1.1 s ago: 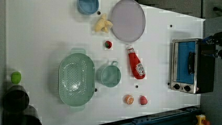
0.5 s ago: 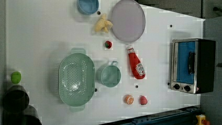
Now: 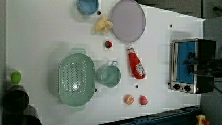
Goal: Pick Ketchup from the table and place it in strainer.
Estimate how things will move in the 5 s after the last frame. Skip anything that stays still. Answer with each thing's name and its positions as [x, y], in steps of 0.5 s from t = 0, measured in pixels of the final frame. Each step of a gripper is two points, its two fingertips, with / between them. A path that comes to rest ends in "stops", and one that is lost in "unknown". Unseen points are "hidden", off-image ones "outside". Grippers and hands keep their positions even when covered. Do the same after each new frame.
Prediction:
red ketchup bottle: [136, 64] [136, 64] [136, 64] [136, 63] [137, 63] [138, 62] [138, 64] [122, 71] [106, 79] [91, 83] [80, 81]
black robot gripper: [184, 63]/[195, 73] [160, 70]/[163, 70] [153, 68]/[156, 68] [137, 70]/[142, 70] [131, 73]/[136, 72] [133, 71]/[136, 71] [132, 75]/[136, 74] [115, 84]/[119, 83] [97, 93]/[102, 92] [82, 97]/[87, 96] [74, 92]/[80, 91]

